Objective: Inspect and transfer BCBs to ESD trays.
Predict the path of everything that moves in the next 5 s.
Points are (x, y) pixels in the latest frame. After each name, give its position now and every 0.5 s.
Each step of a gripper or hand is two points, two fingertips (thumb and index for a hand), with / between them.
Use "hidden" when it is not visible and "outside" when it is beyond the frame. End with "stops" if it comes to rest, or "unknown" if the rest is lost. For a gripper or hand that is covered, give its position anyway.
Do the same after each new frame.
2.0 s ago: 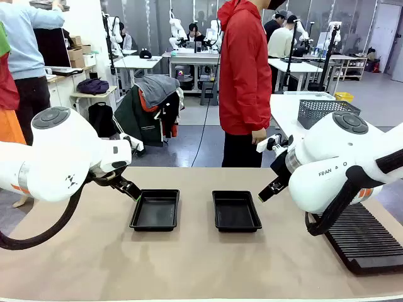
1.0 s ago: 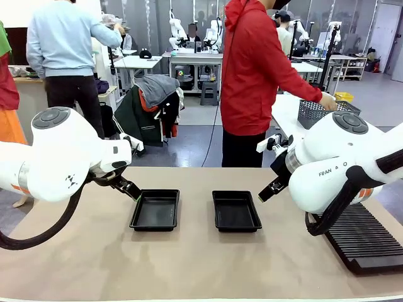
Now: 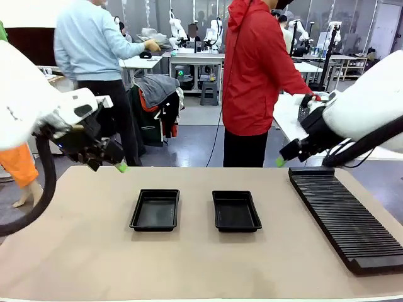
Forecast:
hand on the left: (326, 111)/(331, 115) (337, 73)/(341, 75) (326, 75)/(329, 78) (315, 76)/(317, 80) (310, 73)/(312, 77) (316, 69)/(319, 71) (317, 69)/(320, 71) (317, 69)/(320, 72) (317, 72)/(320, 76) stops
hand on the right: outside outside outside outside (310, 70)/(322, 64) (309, 67)/(315, 65) (307, 67)/(314, 66) (307, 67)/(313, 67) (305, 68)/(311, 68) (303, 69)/(309, 69) outside
robot's left gripper: (125, 171)/(100, 169) (115, 143)/(89, 151) (104, 109)/(75, 124) (96, 106)/(66, 121) (88, 98)/(56, 114) (84, 96)/(51, 112) (85, 96)/(52, 112) (85, 96)/(51, 112) (81, 98)/(45, 113) (83, 100)/(43, 111) (88, 98)/(48, 104)
robot's right gripper: (298, 160)/(277, 165) (322, 141)/(304, 132) (350, 131)/(332, 115) (367, 123)/(348, 105) (384, 106)/(363, 87) outside/(380, 82) outside/(388, 81) stops

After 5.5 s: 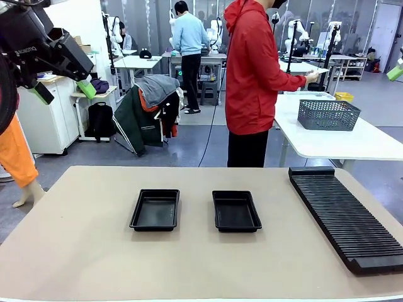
green circuit board: (313, 74) (303, 77) (288, 97) (300, 133) (338, 186) (338, 193) stops
hand on the left: (315, 74)/(318, 76) (303, 73)/(305, 79) (276, 93)/(276, 102) (243, 126)/(243, 136) (230, 146)/(226, 152) (229, 147)/(225, 152) (214, 149)/(212, 154) (211, 149)/(211, 156) (239, 140)/(240, 148) (299, 107)/(299, 113) (325, 106)/(328, 109)
hand on the right: outside (287, 74)/(292, 76) (288, 89)/(292, 91) (303, 125)/(308, 127) (338, 176)/(344, 179) (339, 182)/(343, 188) (331, 148)/(339, 153) (293, 137)/(298, 143) (274, 126)/(276, 132) outside outside
robot's right gripper: outside/(389, 80) outside/(389, 80) outside/(389, 80) outside/(389, 80) outside/(389, 80) outside/(389, 80) outside/(389, 80) outside/(389, 80) outside/(396, 100) outside (384, 127)/(393, 147)

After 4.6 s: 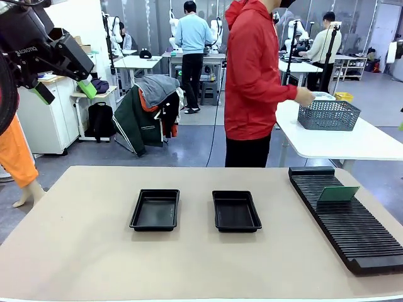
green circuit board: hidden hidden hidden hidden (324, 89) (316, 71) (316, 71) (316, 71) (317, 75) stops
hand on the left: (313, 98)/(312, 104) (327, 108)/(332, 111) (323, 112)/(328, 114) (327, 110)/(332, 113) (326, 86)/(326, 91) (319, 72)/(321, 76) (318, 70)/(322, 74) (318, 67)/(323, 72) (310, 81)/(312, 85) (310, 79)/(311, 82) (310, 77)/(311, 81)
hand on the right: outside outside outside outside outside (307, 69)/(318, 66) (308, 68)/(319, 65) (308, 67)/(320, 64) (310, 76)/(326, 64) (309, 74)/(325, 67) (309, 73)/(320, 71)
robot's right gripper: outside/(402, 130) (381, 131)/(391, 151) (362, 146)/(378, 166) (345, 161)/(359, 180) (338, 173)/(351, 191) (336, 180)/(349, 198) (336, 181)/(349, 199) (336, 182)/(348, 199) (337, 181)/(347, 196) (337, 184)/(345, 196) (337, 187)/(342, 195)

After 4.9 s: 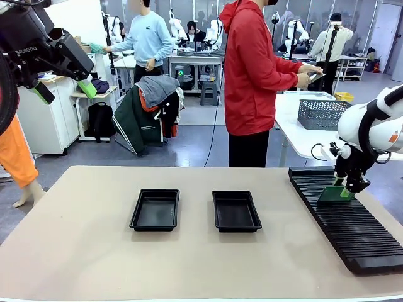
green circuit board: (338, 194) (338, 194) (338, 194) (338, 193) (346, 185) (364, 166) (387, 147) (397, 137) (401, 132) stops
hand on the left: (309, 77)/(310, 82) (312, 74)/(313, 79) (314, 74)/(315, 77) (313, 73)/(315, 77) (312, 73)/(314, 77) (312, 74)/(314, 78) (311, 75)/(313, 79) (311, 75)/(313, 79) (312, 76)/(314, 80) (313, 77)/(316, 82) (317, 75)/(321, 83)
hand on the right: (309, 73)/(322, 71) (307, 71)/(313, 72) outside outside outside outside outside outside outside (305, 70)/(312, 72) (306, 72)/(313, 72)
robot's right gripper: (337, 186)/(343, 195) (337, 189)/(342, 195) (339, 192)/(341, 194) (340, 193)/(341, 194) (343, 189)/(344, 189) (365, 167)/(365, 167) (390, 146)/(390, 146) outside outside stops

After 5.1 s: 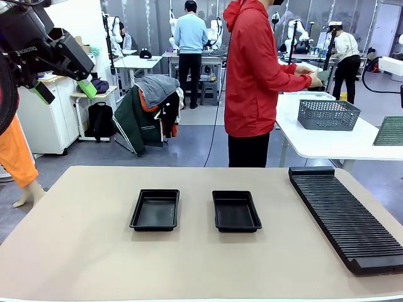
green circuit board: (400, 131) (361, 130) (314, 130) (281, 140) (234, 146) (191, 155) (171, 168) (152, 181) (149, 193) (150, 199) (151, 206)
green circuit board: (322, 77) (326, 75) (325, 76) hidden hidden (316, 69) hidden hidden (343, 166) (345, 198) (347, 207)
hand on the left: (318, 75)/(322, 82) (326, 75)/(329, 81) (326, 76)/(328, 81) (321, 75)/(324, 80) (315, 74)/(319, 78) (314, 67)/(319, 76) (283, 89)/(286, 97) (252, 110)/(252, 118) (227, 132)/(224, 140) (228, 146)/(225, 152) (230, 148)/(227, 155)
hand on the right: (307, 73)/(314, 72) (298, 75)/(305, 77) (295, 75)/(300, 78) outside outside outside outside outside (348, 157)/(353, 162) (349, 189)/(354, 194) (349, 198)/(354, 203)
robot's right gripper: outside (365, 130)/(366, 130) (319, 130)/(319, 130) (282, 140)/(281, 140) (239, 146)/(239, 145) (192, 154)/(192, 154) (163, 165)/(163, 164) (150, 178)/(150, 177) (151, 189)/(151, 188) (153, 196)/(152, 195) (152, 201)/(152, 200)

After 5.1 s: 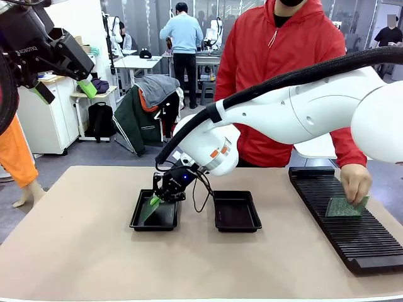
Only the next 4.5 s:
green circuit board: (151, 207) (152, 209) (155, 210) (157, 214) stops
hand on the left: (230, 148)/(227, 155) (227, 148)/(224, 155) (209, 148)/(206, 154) (203, 147)/(202, 155) (232, 145)/(230, 152) (261, 142)/(259, 148) (308, 113)/(310, 118) (328, 106)/(332, 109) (326, 111)/(330, 115) (334, 100)/(335, 106)
hand on the right: (349, 199)/(355, 204) (354, 184)/(363, 190) (287, 146)/(291, 148) (276, 135)/(280, 139) outside outside outside outside outside outside
robot's right gripper: (153, 203)/(152, 202) (155, 206)/(151, 203) (162, 207)/(147, 198) (176, 198)/(153, 187) (195, 181)/(167, 173) (200, 174)/(172, 168) (200, 175)/(171, 169) (200, 175)/(171, 169) (200, 175)/(171, 169) (201, 170)/(172, 162)

